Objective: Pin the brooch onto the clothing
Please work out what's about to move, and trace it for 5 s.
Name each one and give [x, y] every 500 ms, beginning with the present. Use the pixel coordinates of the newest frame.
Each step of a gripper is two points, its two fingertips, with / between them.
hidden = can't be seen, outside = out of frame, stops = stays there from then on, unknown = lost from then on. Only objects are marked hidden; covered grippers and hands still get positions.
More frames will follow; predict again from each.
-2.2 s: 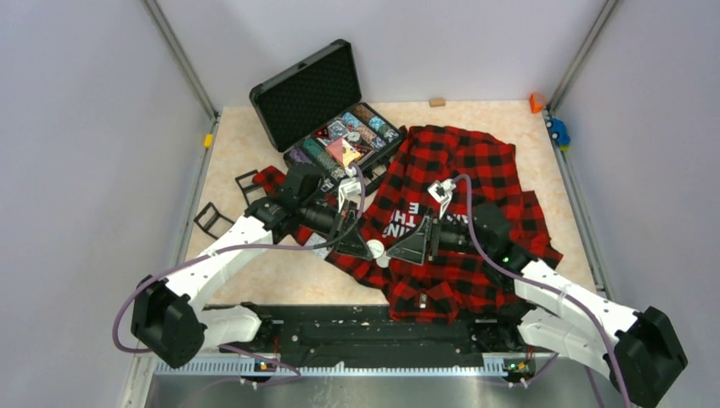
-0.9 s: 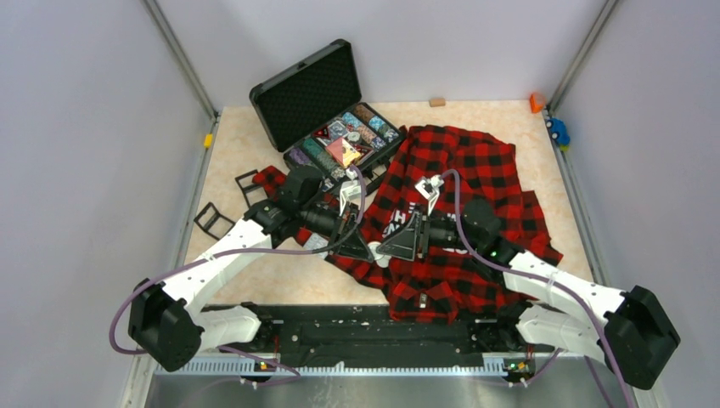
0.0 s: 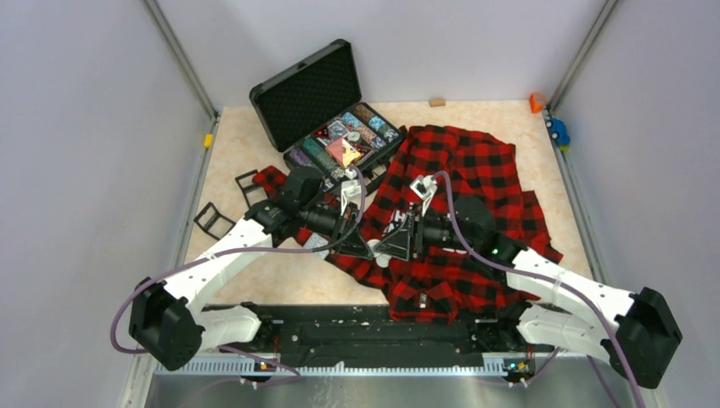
round brooch: [375, 247] [375, 249] [376, 248] [379, 241] [382, 230] [382, 224] [382, 223] [378, 225] [365, 234] stops
robot's left gripper: [373, 256]/[373, 256] [374, 258]/[374, 258] [374, 258]/[374, 258] [368, 238]/[372, 253] [368, 219]/[373, 229] [378, 217]/[380, 223] [382, 224]/[382, 224] [373, 225]/[373, 225] [364, 237]/[364, 237] stops
robot's right gripper: [374, 247]/[378, 241] [378, 241]/[382, 235] [373, 245]/[374, 242] [379, 236]/[379, 236] [389, 217]/[389, 217] [386, 217]/[386, 217] [386, 217]/[386, 217] [392, 222]/[400, 215] [402, 243]/[412, 244] [396, 248]/[403, 249] [391, 246]/[396, 246]

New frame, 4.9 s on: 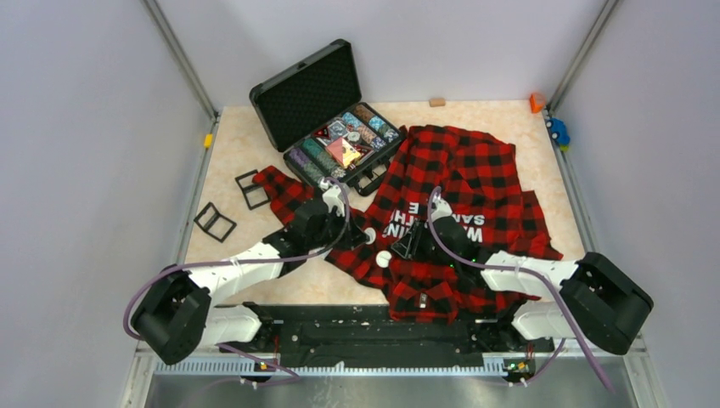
round brooch: [369, 236] [370, 234] [376, 234] [382, 238] [383, 239] [383, 238] [382, 239] hidden hidden hidden [381, 238]
robot's left gripper: [368, 237]/[368, 237] [369, 236]/[369, 236] [375, 236]/[375, 236] [381, 240]/[381, 240] [382, 242]/[382, 242] [384, 242]/[384, 242] [382, 239]/[382, 239] [383, 244]/[383, 244] [385, 246]/[385, 246] [383, 242]/[383, 242] [381, 239]/[381, 239]
robot's right gripper: [392, 246]/[397, 246] [392, 247]/[395, 247] [393, 246]/[393, 246] [391, 241]/[391, 241] [390, 241]/[390, 241] [388, 248]/[388, 248] [389, 243]/[389, 243] [389, 242]/[389, 242] [386, 249]/[386, 249] [383, 250]/[383, 250] [395, 243]/[407, 238]

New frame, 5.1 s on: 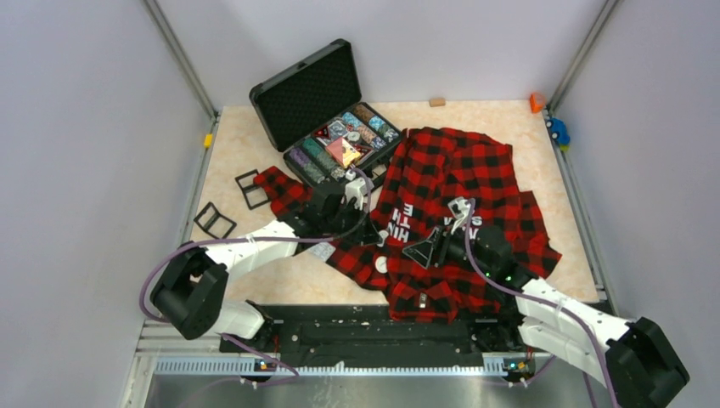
robot's left gripper: [381, 240]/[381, 240] [385, 250]/[385, 250] [387, 251]/[387, 251] [387, 253]/[387, 253] [386, 254]/[386, 254] [384, 253]/[384, 253] stops
robot's right gripper: [403, 249]/[414, 243] [396, 257]/[402, 251] [390, 255]/[395, 250] [389, 255]/[390, 253] [386, 255]/[387, 254] [384, 254]/[385, 254] [383, 251]/[384, 251] stops

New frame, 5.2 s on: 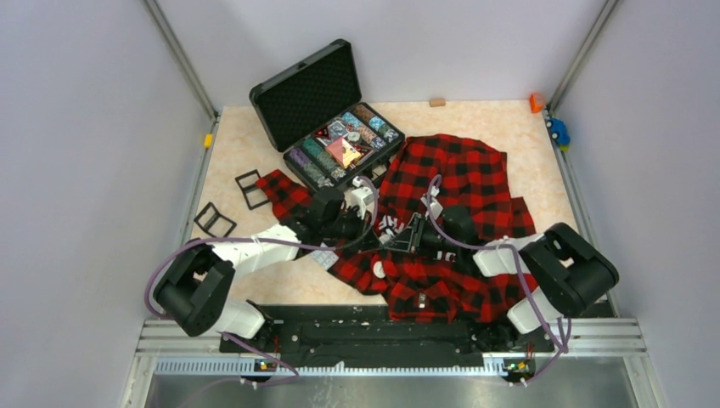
round brooch: [385, 241] [389, 240] [389, 240] [389, 240] [388, 240] [384, 247] [383, 248] [384, 248] [384, 248] [384, 249] [386, 257]
robot's left gripper: [382, 246]/[382, 246] [365, 238]/[383, 246] [337, 252]/[360, 254] [347, 254]/[369, 256] [357, 253]/[357, 253] [335, 243]/[335, 243] [330, 242]/[330, 242] [335, 224]/[349, 223] [363, 218]/[378, 219] [378, 221]/[391, 222] [377, 225]/[390, 225]
robot's right gripper: [385, 244]/[387, 245] [420, 229]/[439, 233] [480, 233]/[504, 248] [491, 245]/[516, 265] [499, 243]/[511, 255] [513, 248]/[514, 248] [522, 248]/[524, 250] [485, 216]/[509, 230] [410, 263]/[436, 264] [395, 292]/[413, 291] [402, 311]/[402, 311]

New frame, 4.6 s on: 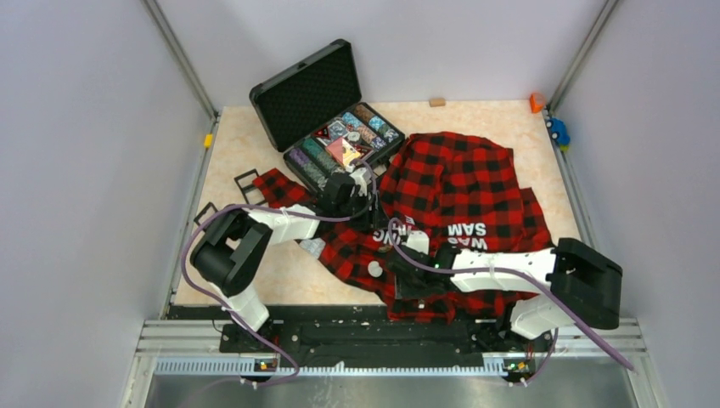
round brooch: [384, 249] [386, 260] [387, 263] [387, 263] [389, 262] [391, 261] [390, 260] [389, 254] [388, 249] stops
round brooch: [375, 268] [377, 282] [378, 285] [378, 285] [383, 282] [390, 276] [389, 275] [389, 270] stops
robot's left gripper: [378, 224]/[391, 224] [376, 224]/[389, 224] [371, 212]/[387, 214] [354, 251]/[369, 253] [340, 271]/[350, 270] [335, 269]/[350, 268] [366, 268]/[380, 271] [368, 288]/[381, 293] [371, 281]/[385, 286] [364, 251]/[386, 256] [303, 203]/[327, 197]
robot's right gripper: [397, 294]/[407, 293] [402, 314]/[402, 314] [397, 294]/[423, 293] [408, 265]/[431, 265] [435, 263]/[435, 263] [430, 257]/[448, 258] [412, 227]/[439, 227] [401, 202]/[424, 203] [399, 181]/[421, 184] [404, 179]/[430, 180] [452, 177]/[483, 183]

